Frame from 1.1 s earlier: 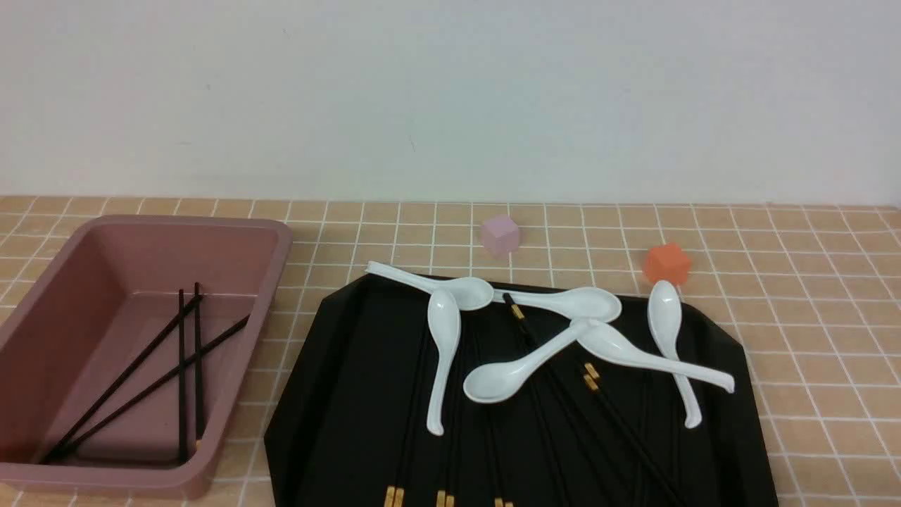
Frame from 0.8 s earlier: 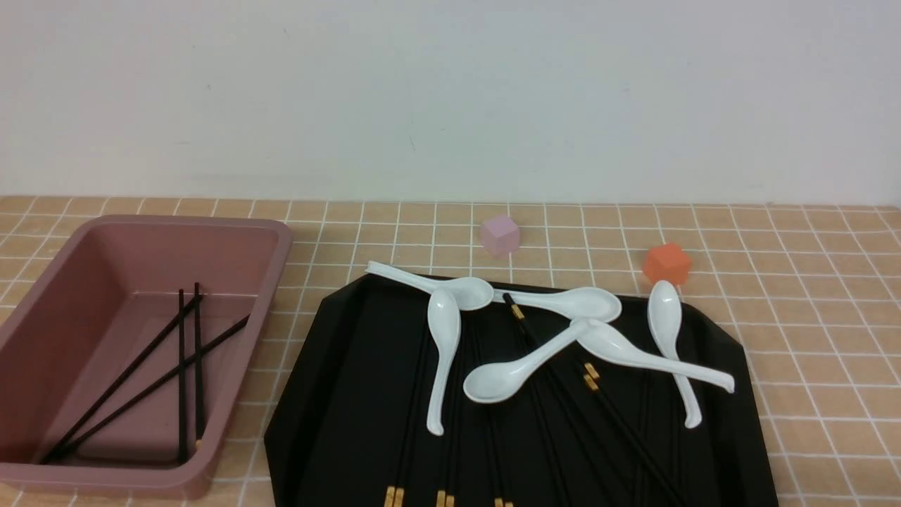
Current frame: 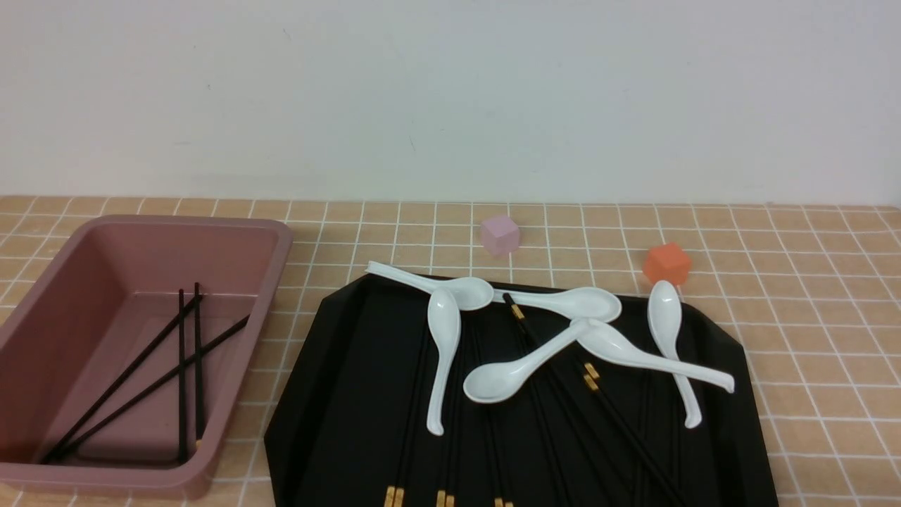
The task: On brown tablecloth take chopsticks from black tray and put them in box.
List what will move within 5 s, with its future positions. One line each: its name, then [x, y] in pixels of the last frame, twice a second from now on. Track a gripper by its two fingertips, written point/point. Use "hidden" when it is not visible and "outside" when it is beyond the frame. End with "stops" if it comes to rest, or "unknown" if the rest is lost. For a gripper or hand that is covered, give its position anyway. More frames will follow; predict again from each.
black chopstick with gold band: [404, 415] [404, 415] [404, 415] [404, 415] [404, 415] [404, 415] [404, 415] [404, 415] [403, 415] [368, 373] [270, 248]
black chopstick with gold band: [412, 417] [412, 417] [412, 417] [412, 417] [412, 417] [412, 417] [412, 417] [412, 417] [412, 417] [377, 375] [280, 249]
robot's left gripper: outside outside outside [152, 506]/[152, 506] outside [355, 457]/[381, 455] [375, 447]/[424, 447] [378, 447]/[424, 449] [388, 452]/[420, 453] [380, 453]/[395, 454] [289, 268]/[307, 267]

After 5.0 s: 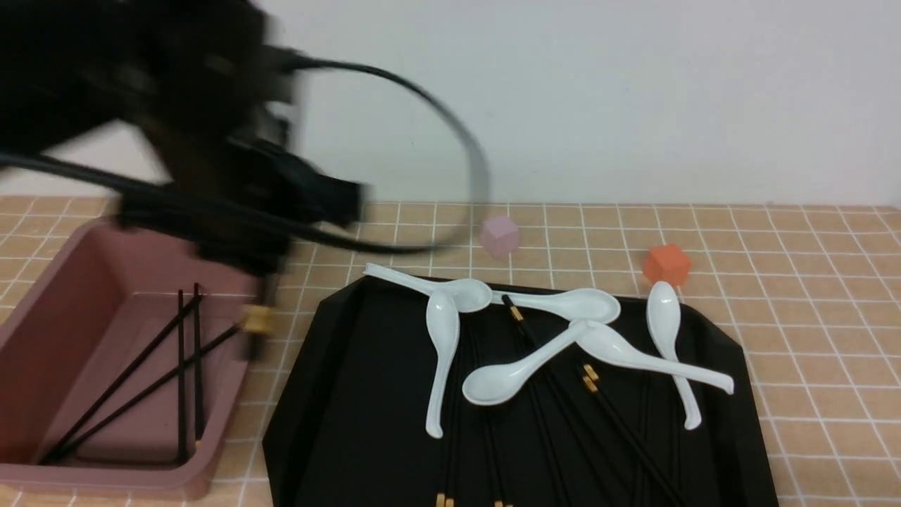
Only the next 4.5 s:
black chopstick with gold band: [263, 239] [90, 297] [129, 375] [144, 382] stops
black chopstick with gold band: [273, 241] [100, 299] [142, 376] [156, 384] stops
robot's left gripper: [261, 262]/[279, 261] [85, 332]/[103, 331] [91, 361]/[136, 360] [99, 328]/[99, 328] [198, 446]/[198, 446] [195, 452]/[195, 452] [121, 478]/[121, 478] outside outside outside

